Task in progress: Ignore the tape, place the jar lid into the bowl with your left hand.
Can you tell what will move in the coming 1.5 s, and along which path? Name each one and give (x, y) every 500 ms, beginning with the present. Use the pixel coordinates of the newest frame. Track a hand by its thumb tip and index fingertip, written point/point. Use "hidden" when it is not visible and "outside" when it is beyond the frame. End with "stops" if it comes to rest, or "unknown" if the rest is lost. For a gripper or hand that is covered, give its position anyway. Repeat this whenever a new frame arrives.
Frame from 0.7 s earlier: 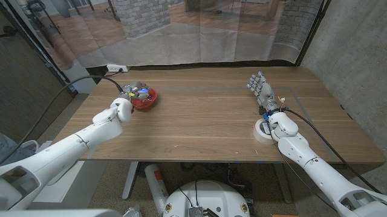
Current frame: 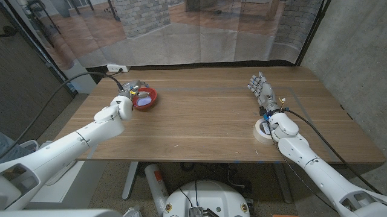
left robot hand: (148, 95)/(149, 87) (149, 92)/(150, 85) (149, 89)/(149, 81) (150, 85)/(148, 76)

